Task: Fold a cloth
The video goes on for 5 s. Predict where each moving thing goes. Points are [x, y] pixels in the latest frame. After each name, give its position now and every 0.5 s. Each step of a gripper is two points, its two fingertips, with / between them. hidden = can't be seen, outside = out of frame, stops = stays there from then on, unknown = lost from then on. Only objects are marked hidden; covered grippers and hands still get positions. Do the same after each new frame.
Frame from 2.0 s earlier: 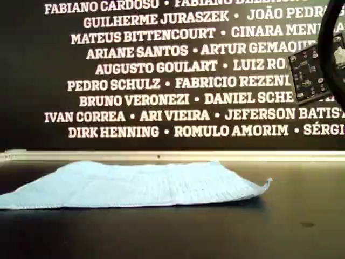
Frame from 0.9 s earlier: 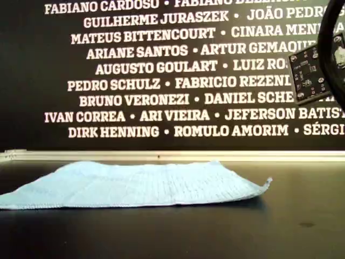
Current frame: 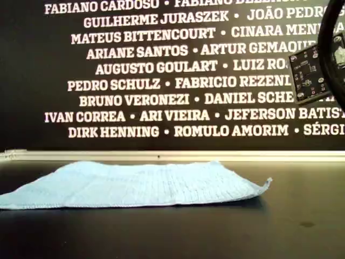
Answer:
right gripper: outside outside outside [325, 108]/[317, 86] [315, 112]/[310, 89] [296, 136]/[291, 111] [267, 162]/[261, 142] [270, 189]/[259, 171] [265, 202]/[253, 186] [258, 200]/[246, 185] [257, 199]/[247, 188]

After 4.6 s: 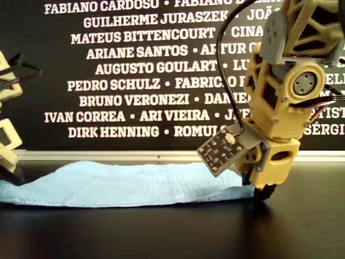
light blue cloth: [136, 185] [136, 185] [136, 185] [137, 184] [139, 185] [144, 188] [154, 180] [161, 172] [162, 168] [154, 160] [156, 162]
left gripper: [0, 205]/[20, 186] [2, 204]/[19, 189] [5, 203]/[17, 192] [6, 202]/[13, 193] [4, 203]/[8, 194] [0, 205]/[0, 197] [9, 182]/[13, 173] [32, 161]/[37, 153] [55, 151]/[59, 145] [63, 144]/[67, 139] [72, 147]/[76, 142]
right gripper: [257, 200]/[244, 185] [257, 199]/[247, 189] [257, 199]/[250, 192] [256, 192]/[251, 187] [261, 185]/[257, 180] [274, 190]/[270, 184] [272, 169]/[268, 163] [258, 147]/[254, 143] [243, 137]/[240, 133] [240, 131]/[238, 128] [241, 133]/[238, 130]

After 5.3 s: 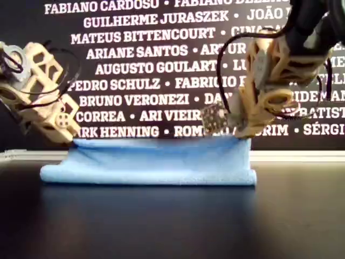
light blue cloth: [154, 164] [152, 171] stops
left gripper: [73, 146]/[77, 141] [74, 147]/[82, 133] [66, 125]/[76, 110] outside outside outside outside outside outside [13, 181]/[37, 155] [32, 183]/[51, 159]
right gripper: [242, 140]/[239, 137] [247, 140]/[240, 129] [252, 65]/[246, 55] outside outside [325, 73]/[320, 63] [320, 72]/[315, 59] [311, 154]/[307, 133] [286, 169]/[281, 149] [272, 182]/[266, 156] [250, 181]/[244, 156]

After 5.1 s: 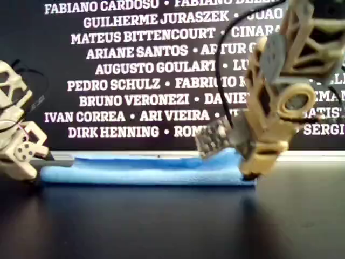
light blue cloth: [152, 171] [152, 171] [152, 171] [152, 171] [152, 172] [153, 173] [150, 175] [148, 182] [148, 185] [148, 187] [149, 188]
left gripper: [37, 183]/[54, 160] [46, 183]/[60, 158] [52, 182]/[64, 158] [52, 182]/[56, 173] [48, 184]/[52, 175] [44, 185]/[48, 177] [19, 187]/[23, 179] [3, 194]/[5, 186] [0, 199]/[0, 190] outside outside
right gripper: [245, 180]/[239, 156] [245, 186]/[237, 160] [243, 186]/[234, 160] [243, 186]/[238, 178] [243, 188]/[239, 179] [244, 189]/[240, 181] [253, 183]/[249, 177] [265, 193]/[261, 186] [268, 200]/[263, 190] [270, 183]/[263, 163] [277, 150]/[271, 126]

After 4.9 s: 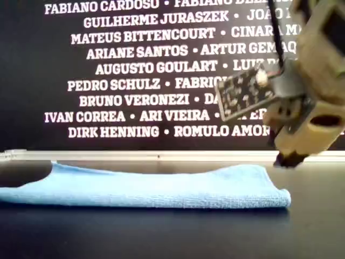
light blue cloth: [149, 188] [149, 188] [149, 188] [149, 188] [149, 188] [149, 188] [148, 188] [147, 188] [134, 186] [114, 182] [94, 178]
right gripper: [276, 166]/[269, 142] [280, 84]/[277, 60] [288, 111]/[285, 91] [300, 189]/[298, 168] [293, 200]/[284, 178] [286, 210]/[271, 188] [278, 205]/[268, 189] [271, 200]/[264, 190] [221, 185]/[216, 178] [143, 163]/[139, 157] [65, 141]/[61, 136]

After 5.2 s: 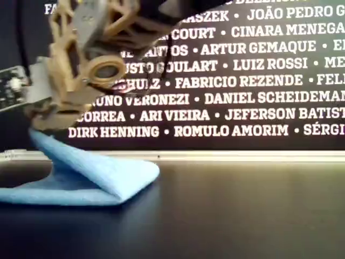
light blue cloth: [86, 176] [79, 183] stops
right gripper: [33, 133]/[30, 127] [33, 141]/[31, 128] [99, 123]/[95, 107] [238, 79]/[231, 61] [303, 80]/[296, 59] [328, 103]/[319, 83] [344, 84]/[336, 69] outside outside outside outside

